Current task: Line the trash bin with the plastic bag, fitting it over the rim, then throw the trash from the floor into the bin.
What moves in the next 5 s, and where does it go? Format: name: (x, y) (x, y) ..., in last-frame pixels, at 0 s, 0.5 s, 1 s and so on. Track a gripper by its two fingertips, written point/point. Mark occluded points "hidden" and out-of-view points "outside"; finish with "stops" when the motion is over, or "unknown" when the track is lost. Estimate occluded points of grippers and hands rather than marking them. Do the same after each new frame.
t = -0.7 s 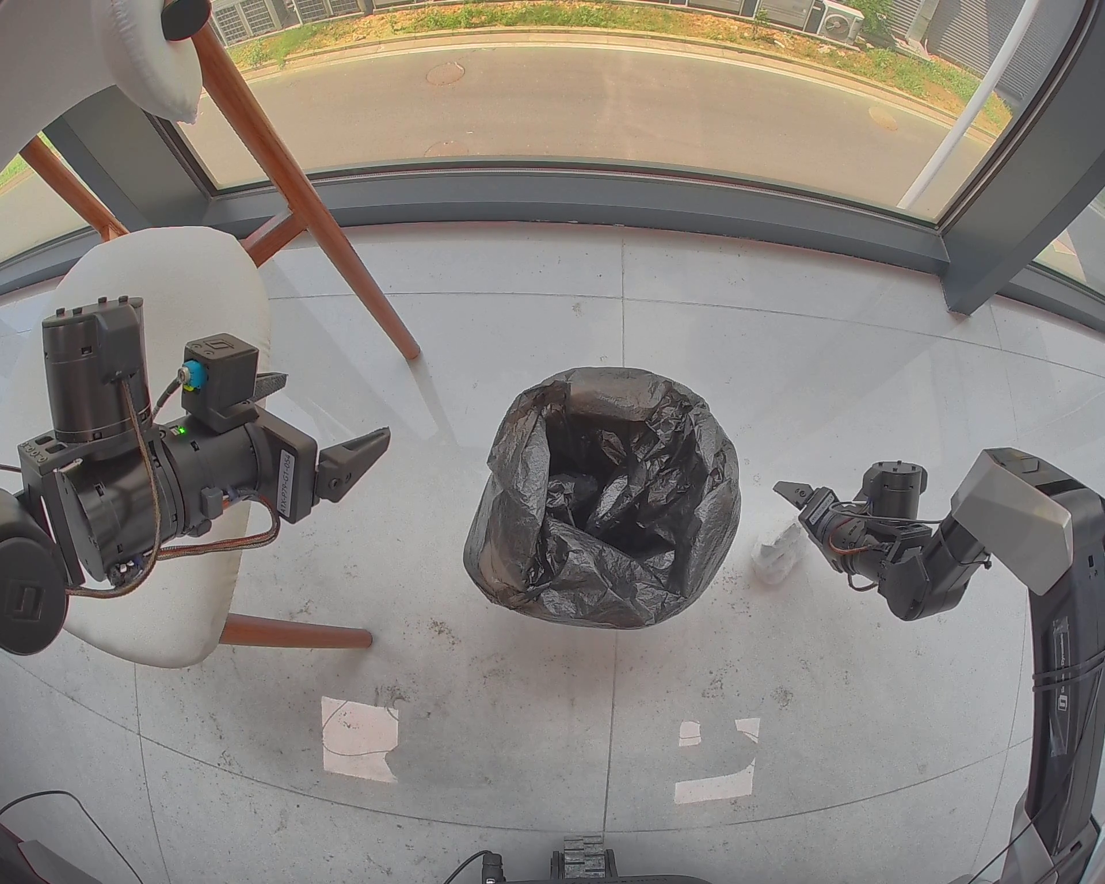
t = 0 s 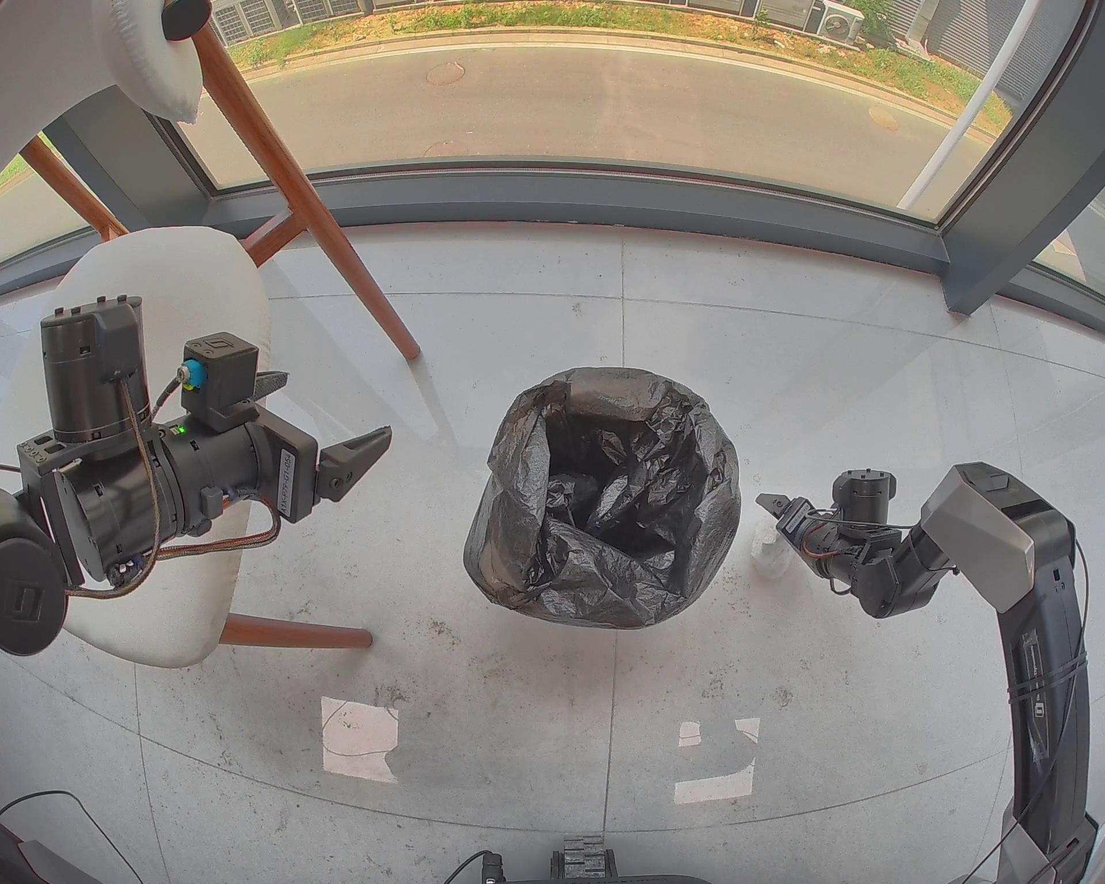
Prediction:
crumpled white plastic trash: (777, 551) (801, 536) (825, 520) (818, 510) (727, 512) (666, 479) (629, 463) (610, 490) stops
robot's left gripper: (287, 383)/(385, 435) (285, 382)/(383, 432) (274, 362)/(374, 412) (245, 335)/(348, 377) (138, 324)/(238, 348) (107, 328)/(204, 348) (92, 316)/(188, 330) (7, 367)/(86, 379) outside (59, 718)/(145, 777) (67, 742)/(147, 786)
robot's right gripper: (758, 501)/(795, 544) (781, 530)/(784, 534) (825, 530)/(829, 534) (834, 512)/(837, 516) (752, 589)/(755, 587) (642, 456)/(647, 456) (647, 421)/(701, 426) (829, 342)/(867, 358) (1101, 460)/(1099, 446) (1028, 741)/(1075, 682) (1028, 742)/(1086, 703)

